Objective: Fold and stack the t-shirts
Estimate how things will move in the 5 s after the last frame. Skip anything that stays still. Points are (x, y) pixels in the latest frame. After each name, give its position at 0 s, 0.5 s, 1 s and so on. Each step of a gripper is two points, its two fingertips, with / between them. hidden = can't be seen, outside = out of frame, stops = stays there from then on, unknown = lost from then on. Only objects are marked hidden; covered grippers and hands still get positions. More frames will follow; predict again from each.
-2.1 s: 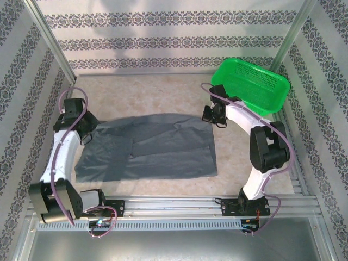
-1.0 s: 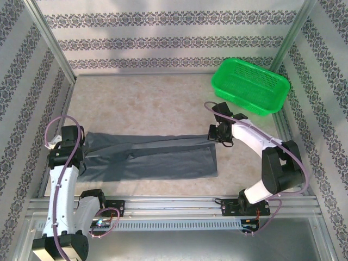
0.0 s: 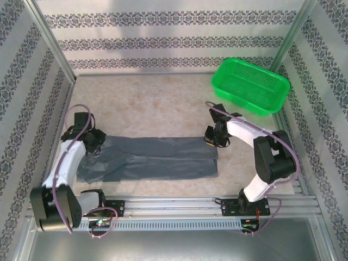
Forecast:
dark grey t-shirt: (147, 158) (148, 156) (147, 145) (147, 136) (147, 136) (147, 136) (147, 136) (147, 137) (146, 139) stops
robot's left gripper: (100, 142)/(102, 140) (117, 146)/(118, 144) (115, 123)/(117, 119) (113, 128)/(118, 125) (116, 134)/(122, 131) (119, 134)/(121, 134) (120, 133)/(121, 133) (128, 149)/(128, 149) (133, 157)/(138, 152) (108, 142)/(111, 137) (92, 129)/(94, 124)
robot's right gripper: (209, 143)/(210, 143) (205, 139)/(207, 140) (201, 113)/(204, 115) (183, 115)/(188, 118) (181, 120)/(186, 122) (181, 122)/(186, 124) (181, 121)/(186, 123) (182, 123)/(186, 125) (192, 127)/(196, 129) (190, 124)/(194, 126) (193, 118)/(196, 120)

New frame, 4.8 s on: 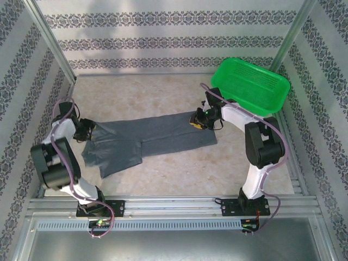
robot's left gripper: (92, 135)/(95, 129) (88, 125)/(90, 121) (95, 136)/(100, 128) (91, 167)/(95, 158) (90, 146)/(94, 140) (93, 148)/(97, 142) (95, 143)/(96, 141) (92, 139)/(92, 139) (87, 124)/(87, 124) (82, 129)/(88, 123) (111, 152)/(115, 146)
robot's right gripper: (191, 123)/(195, 125) (198, 120)/(201, 122) (197, 113)/(201, 115) (184, 117)/(189, 120) (182, 116)/(187, 119) (181, 116)/(186, 118) (181, 116)/(185, 119) (181, 116)/(185, 119) (181, 116)/(185, 118) (185, 118)/(189, 120) (194, 118)/(197, 119)

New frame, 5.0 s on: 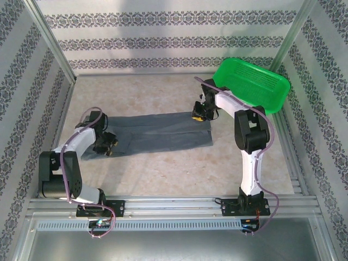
dark grey t-shirt: (144, 135) (146, 131) (156, 128) (166, 125) (170, 124) (168, 127) (166, 130) (164, 128) (163, 121) (162, 113) (162, 110)
robot's left gripper: (111, 151)/(114, 145) (114, 139)/(117, 133) (141, 100)/(144, 95) (151, 94)/(155, 89) (145, 138)/(152, 132) (159, 170)/(165, 166) (155, 177)/(156, 177) (154, 169)/(154, 169) (149, 132)/(149, 131) (143, 121)/(147, 114) (143, 150)/(148, 141)
robot's right gripper: (194, 118)/(197, 119) (201, 132)/(204, 133) (195, 158)/(199, 159) (182, 155)/(188, 158) (198, 162)/(206, 165) (199, 166)/(205, 168) (192, 173)/(192, 173) (188, 169)/(188, 169) (181, 126)/(181, 127) (177, 111)/(183, 115) (182, 134)/(190, 138)

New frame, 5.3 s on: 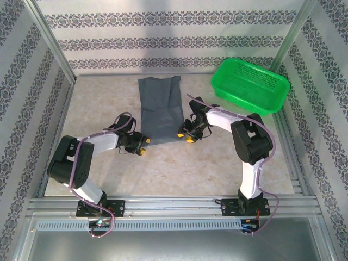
dark grey t-shirt: (162, 110) (164, 118) (167, 125) (170, 116) (172, 107) (172, 107) (172, 107) (160, 102) (119, 91) (112, 92) (105, 93)
robot's left gripper: (145, 150)/(149, 142) (146, 143)/(146, 142) (141, 153)/(141, 153) (143, 125)/(143, 125) (154, 87)/(154, 85) (155, 112)/(158, 104) (184, 128)/(187, 118) (173, 117)/(173, 117) (114, 101)/(114, 101) (109, 108)/(109, 100) (93, 114)/(102, 97)
robot's right gripper: (180, 136)/(186, 140) (182, 136)/(182, 136) (182, 158)/(182, 158) (185, 136)/(186, 136) (188, 91)/(190, 94) (195, 96)/(201, 101) (201, 112)/(206, 118) (205, 112)/(210, 118) (202, 113)/(206, 119) (197, 114)/(203, 120) (216, 104)/(232, 113)

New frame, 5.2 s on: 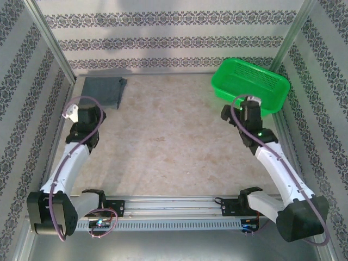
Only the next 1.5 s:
robot's left gripper: (81, 126)/(95, 111) (90, 131)/(108, 126) (98, 125)/(116, 123) (98, 123)/(116, 121)
robot's right gripper: (228, 109)/(247, 116) (228, 122)/(247, 124) (229, 120)/(248, 122) (229, 118)/(248, 120)

